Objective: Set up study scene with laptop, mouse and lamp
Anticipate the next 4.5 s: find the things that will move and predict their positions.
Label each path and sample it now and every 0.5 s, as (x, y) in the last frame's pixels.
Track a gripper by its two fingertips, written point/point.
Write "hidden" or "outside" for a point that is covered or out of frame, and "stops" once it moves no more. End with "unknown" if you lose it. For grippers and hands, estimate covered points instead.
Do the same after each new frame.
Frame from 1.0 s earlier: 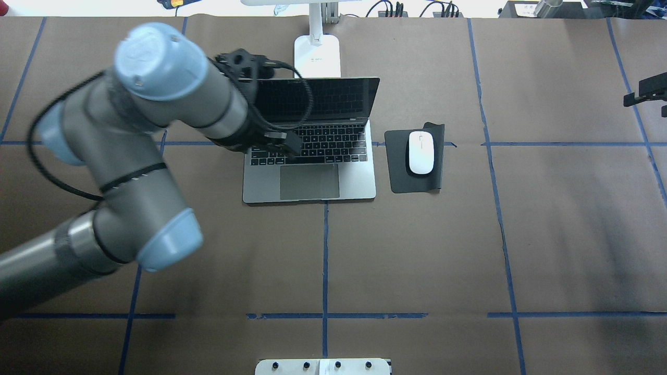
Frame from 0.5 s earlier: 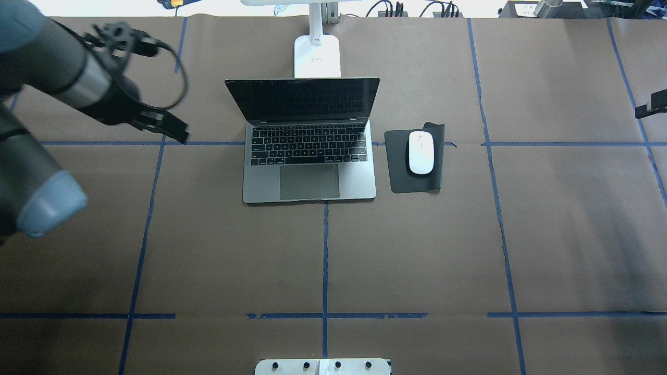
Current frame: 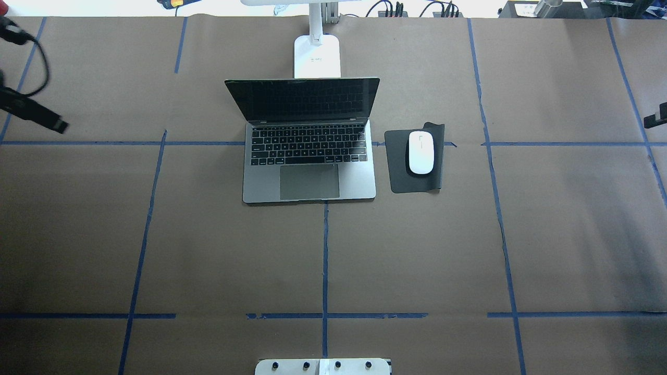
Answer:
robot's left gripper: (27, 110)/(65, 128) outside outside outside outside outside outside outside outside outside
robot's right gripper: (648, 123)/outside outside outside outside outside outside outside outside stops

